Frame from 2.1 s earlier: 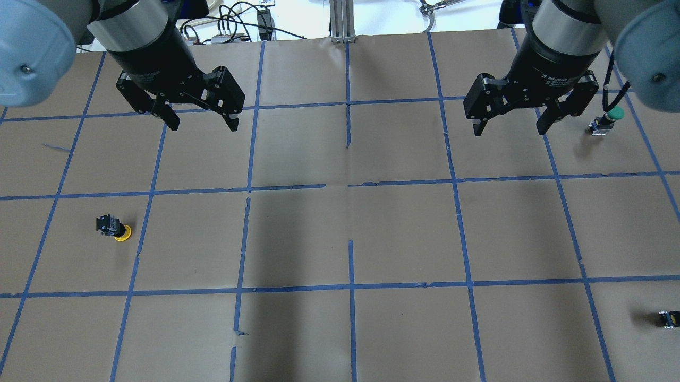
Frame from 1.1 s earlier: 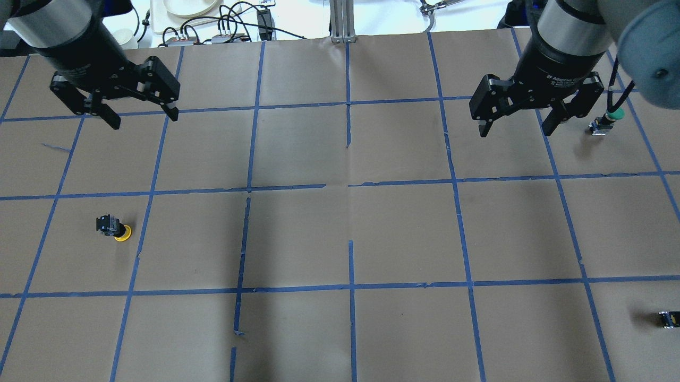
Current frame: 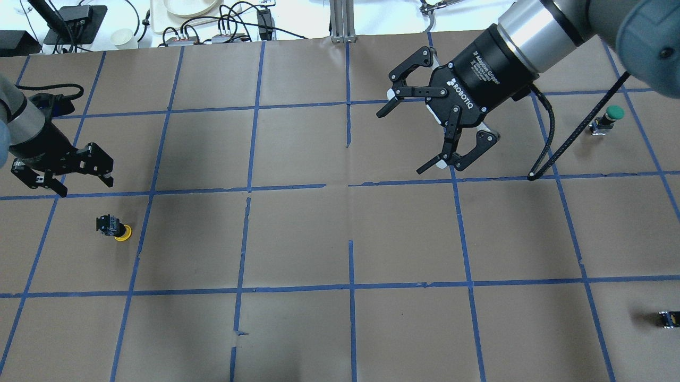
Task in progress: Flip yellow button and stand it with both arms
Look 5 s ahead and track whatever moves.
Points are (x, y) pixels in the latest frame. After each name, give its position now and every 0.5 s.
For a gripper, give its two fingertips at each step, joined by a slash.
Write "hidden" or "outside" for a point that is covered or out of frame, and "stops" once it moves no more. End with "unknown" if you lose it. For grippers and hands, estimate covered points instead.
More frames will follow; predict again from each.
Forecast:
yellow push button: (114, 228) (114, 228) (114, 228) (114, 228) (115, 228) (124, 226) (158, 216) (231, 207) (285, 192) (327, 174) (341, 151)
robot's left gripper: (66, 193)/(109, 184) (68, 221)/(110, 212) (80, 228)/(119, 217) (88, 228)/(120, 218) (100, 227)/(114, 223) (106, 224)/(120, 220) (139, 215)/(152, 208) (211, 208)/(220, 195) (275, 194)/(280, 178) (309, 180)/(312, 161) (321, 151)/(321, 133)
robot's right gripper: (380, 118)/(416, 170) (360, 101)/(378, 161) (358, 94)/(370, 153) (359, 69)/(367, 127) (355, 73)/(361, 129) (353, 68)/(357, 124) (353, 71)/(357, 127) (353, 71)/(357, 127) (359, 72)/(362, 126) (376, 69)/(377, 120) (386, 70)/(386, 119)

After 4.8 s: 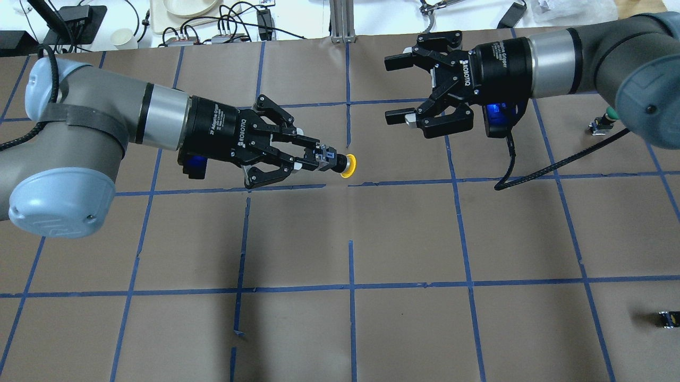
yellow push button: (336, 162) (347, 140) (352, 129) (357, 122) (362, 122) stops
robot's left gripper: (316, 166)/(317, 147) (327, 142)/(325, 124) (331, 132)/(329, 114) (335, 125)/(333, 107) (341, 127)/(338, 109) (341, 127)/(339, 108) (342, 124)/(340, 105) (343, 124)/(341, 105) (344, 123)/(342, 104) (344, 123)/(342, 104) (342, 122)/(340, 98)
robot's right gripper: (384, 67)/(385, 116) (385, 75)/(386, 124) (383, 79)/(384, 127) (381, 81)/(381, 128) (371, 88)/(372, 135) (370, 102)/(371, 150) (369, 111)/(370, 160) (367, 112)/(368, 159) (363, 121)/(363, 150) stops

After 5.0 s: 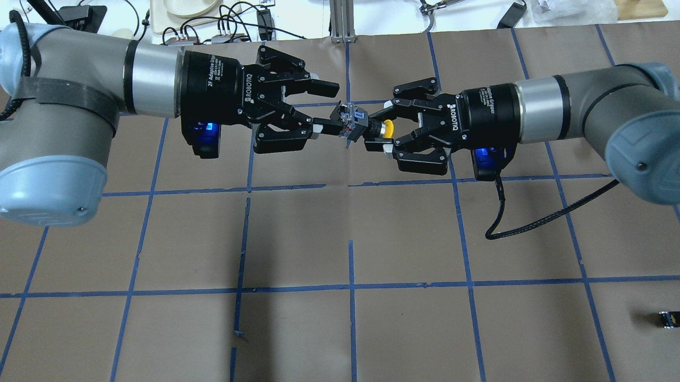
yellow push button: (364, 124) (376, 121) (395, 122) (437, 144) (487, 152) (538, 149) (584, 152) (620, 158) (651, 162) (655, 168) (647, 185)
robot's left gripper: (342, 123)/(339, 97) (341, 131)/(337, 85) (342, 142)/(341, 97) (340, 185)/(353, 140) (302, 206)/(335, 171) (220, 198)/(269, 188) (162, 172)/(213, 178) (151, 140)/(205, 149) (137, 159)/(195, 156) (140, 171)/(199, 166) (143, 160)/(201, 156)
robot's right gripper: (363, 123)/(363, 145) (371, 119)/(370, 139) (396, 117)/(397, 138) (430, 131)/(438, 152) (487, 159)/(505, 168) (531, 141)/(550, 141) (573, 141)/(593, 139) (610, 155)/(631, 157) (640, 150)/(660, 154) (647, 156)/(666, 164) (650, 177)/(665, 189)

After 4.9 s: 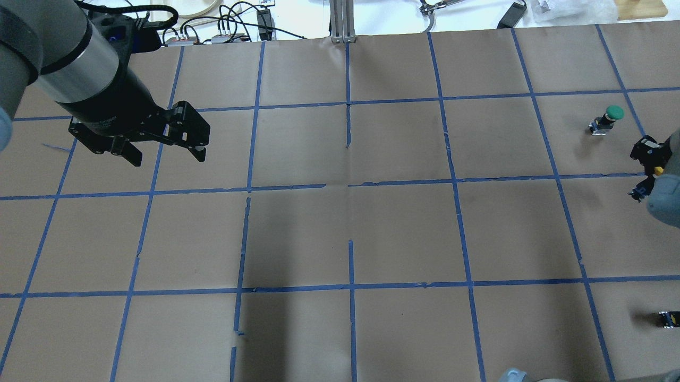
yellow push button: (647, 185) hidden hidden hidden hidden hidden hidden hidden (643, 207) stops
robot's right gripper: (647, 173)/(663, 184) (658, 186)/(672, 198) (652, 189)/(667, 202) (639, 187)/(653, 199) (637, 187)/(651, 201) (636, 180)/(667, 207) (643, 171)/outside (641, 147)/outside (569, 119)/(619, 142) (488, 125)/(542, 138) (477, 156)/(538, 159)

